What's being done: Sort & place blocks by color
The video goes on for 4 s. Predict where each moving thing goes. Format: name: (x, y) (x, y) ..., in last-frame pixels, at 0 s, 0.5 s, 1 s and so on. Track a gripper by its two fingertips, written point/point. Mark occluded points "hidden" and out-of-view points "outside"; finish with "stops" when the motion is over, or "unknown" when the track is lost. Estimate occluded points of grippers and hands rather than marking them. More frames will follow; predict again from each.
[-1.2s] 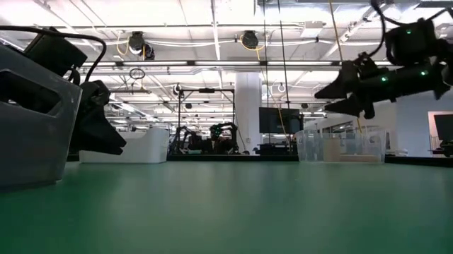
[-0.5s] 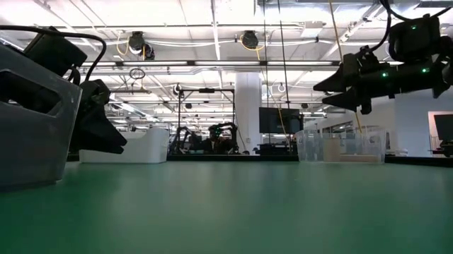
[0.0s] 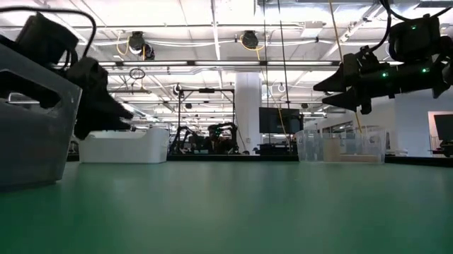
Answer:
robot's left gripper: (131, 130)/(132, 121) (135, 106)/(135, 94) stops
robot's right gripper: (316, 92)/(324, 102) (316, 92)/(324, 102) (317, 90)/(325, 100) (334, 38)/(336, 55) (357, 0)/(350, 24) outside/(364, 7) stops

